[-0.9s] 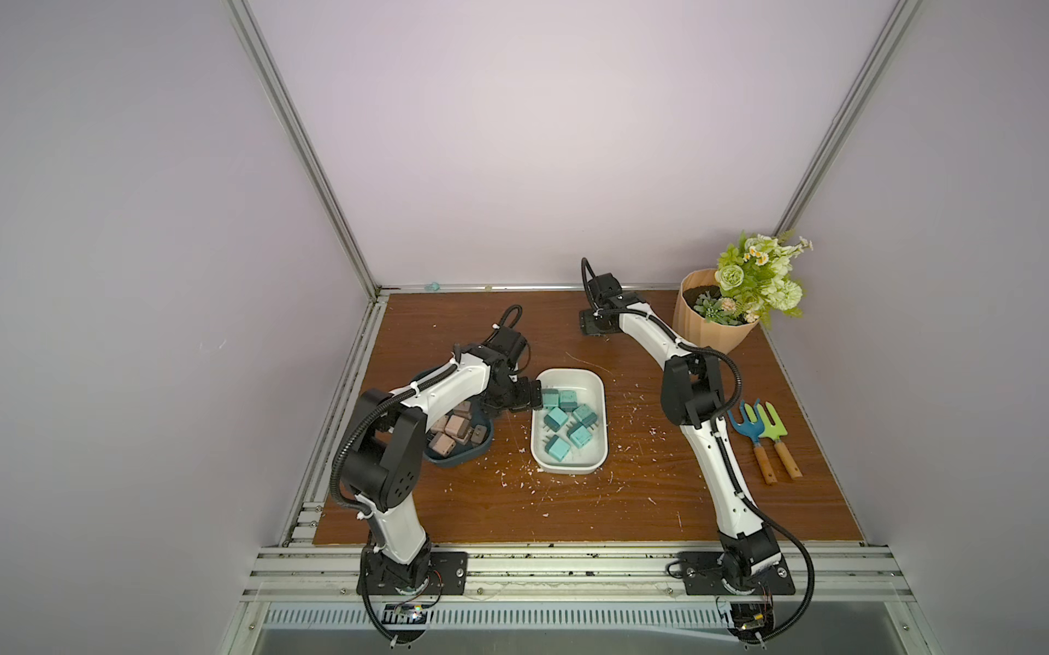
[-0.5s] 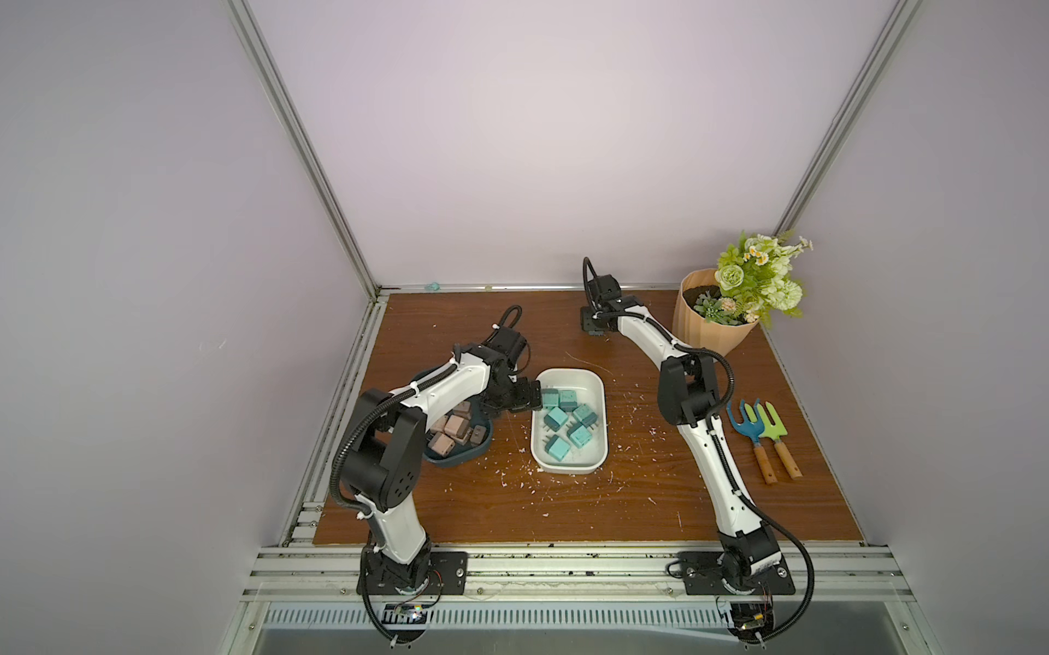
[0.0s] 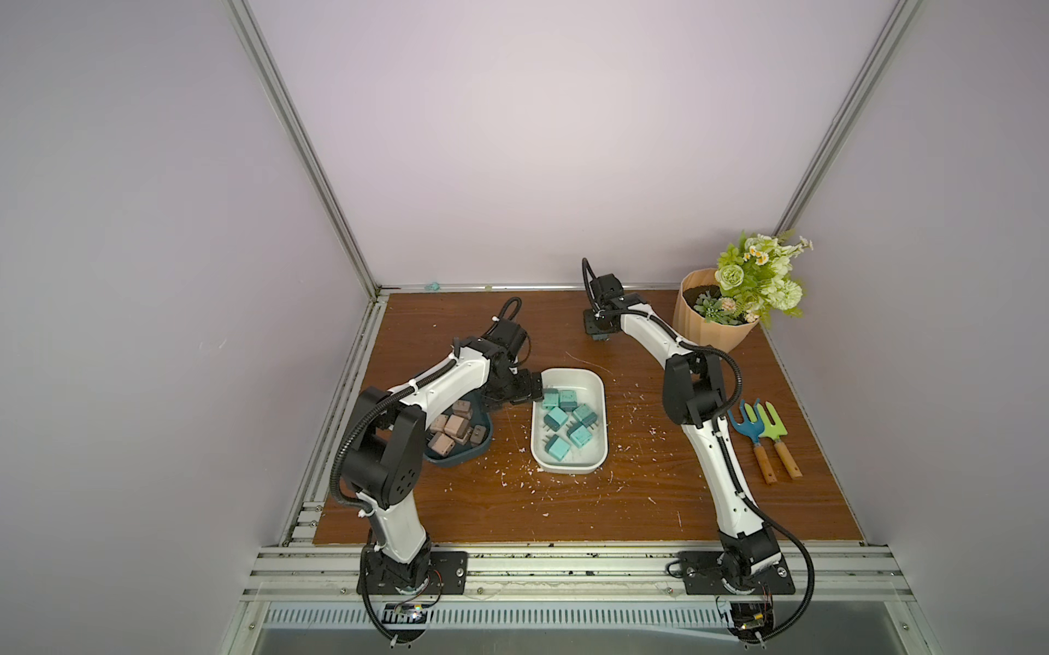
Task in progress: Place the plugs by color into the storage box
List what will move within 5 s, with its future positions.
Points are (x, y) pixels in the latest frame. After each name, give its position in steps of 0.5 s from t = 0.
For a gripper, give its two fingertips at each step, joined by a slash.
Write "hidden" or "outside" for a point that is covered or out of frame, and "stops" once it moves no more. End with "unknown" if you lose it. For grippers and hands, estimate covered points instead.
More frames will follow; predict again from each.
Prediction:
teal plug: (600, 336) (600, 344) (581, 421) (575, 427) (575, 427) (575, 427) (578, 426) (573, 423) (571, 421) (575, 414) (580, 407)
dark blue box of pink plugs: (451, 416) (451, 416) (451, 416) (451, 416) (451, 416) (457, 413) (483, 405) (494, 400) (494, 398) (498, 396) (503, 395)
robot's left gripper: (506, 407)/(542, 398) (509, 386)/(544, 375) (448, 384)/(481, 364) (441, 404)/(476, 385) (460, 398)/(495, 383) (485, 398)/(520, 387) (518, 391)/(552, 380) (513, 368)/(545, 353) (446, 390)/(479, 372) (473, 410)/(505, 391) (465, 399)/(500, 383)
robot's right gripper: (589, 327)/(603, 325) (587, 336)/(602, 333) (575, 425)/(589, 419) (563, 423)/(578, 417) (560, 415)/(585, 405) (590, 408)/(616, 403) (589, 424)/(612, 422) (582, 419)/(604, 417) (576, 414)/(599, 412) (578, 405)/(600, 404) (579, 397)/(609, 393)

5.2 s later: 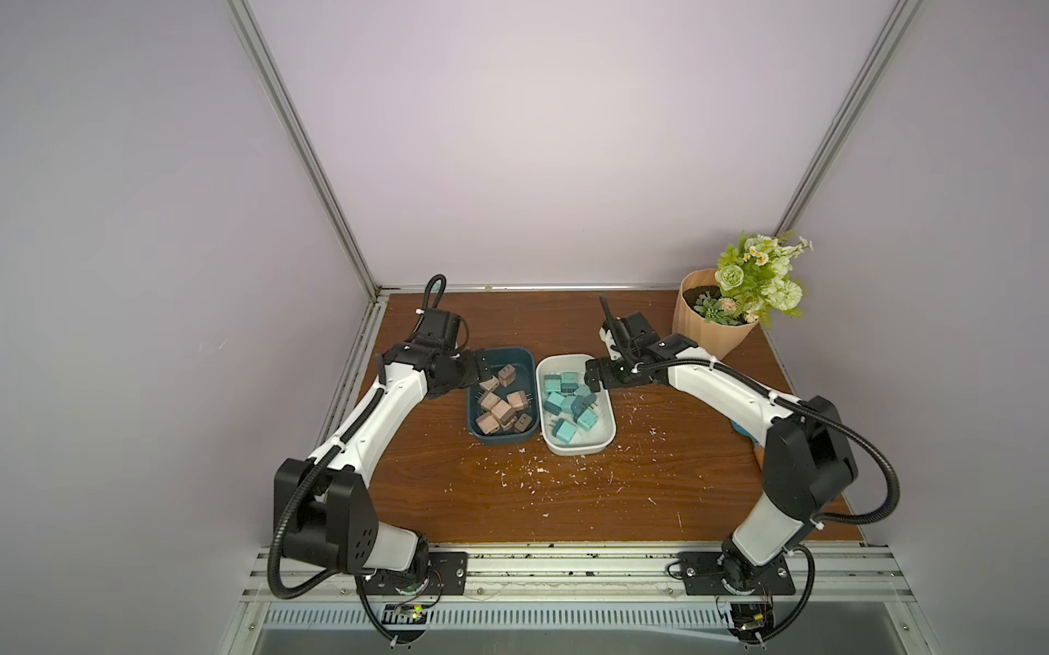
robot's left gripper: (449, 384)/(487, 369) (380, 395)/(421, 377) (387, 406)/(426, 390) (355, 438)/(396, 411) (367, 425)/(406, 404) (379, 389)/(419, 377) (364, 397)/(411, 380) (348, 424)/(396, 401) (388, 415)/(429, 403) (400, 383)/(440, 377) (405, 381)/(445, 377)
robot's right gripper: (588, 383)/(622, 379) (654, 376)/(693, 383) (660, 377)/(698, 379) (678, 398)/(720, 399) (684, 404)/(724, 406) (672, 377)/(711, 375) (679, 390)/(719, 387) (680, 400)/(721, 397) (670, 390)/(708, 388) (677, 376)/(713, 375) (678, 387)/(716, 386)

